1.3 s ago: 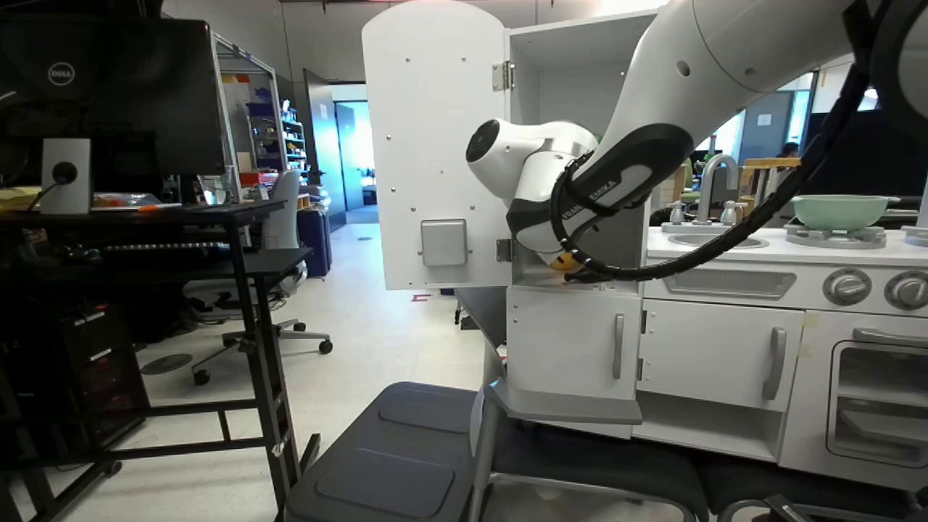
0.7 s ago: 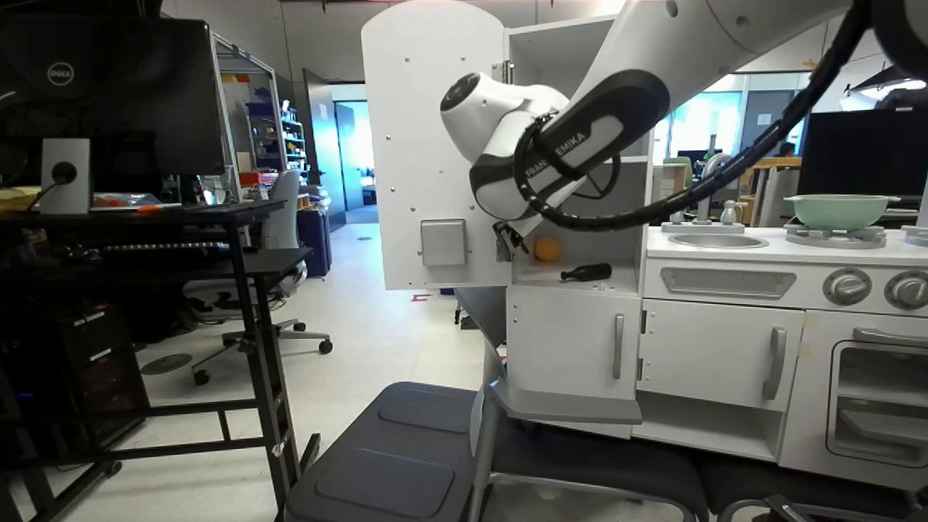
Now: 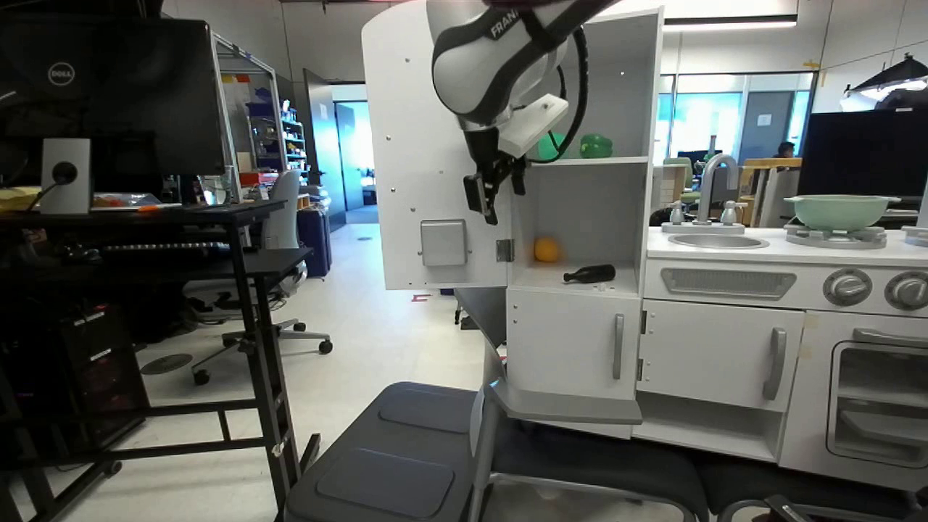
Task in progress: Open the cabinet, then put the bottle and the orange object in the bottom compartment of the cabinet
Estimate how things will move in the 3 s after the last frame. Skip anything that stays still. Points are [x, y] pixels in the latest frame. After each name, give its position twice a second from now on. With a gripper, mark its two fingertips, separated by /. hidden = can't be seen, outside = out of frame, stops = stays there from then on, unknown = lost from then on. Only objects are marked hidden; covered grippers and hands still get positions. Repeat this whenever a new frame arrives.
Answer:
gripper: [520, 193]/[495, 221] [527, 193]/[503, 221] [537, 192]/[509, 221] [574, 181]/[539, 209] [666, 146]/[616, 159] outside outside

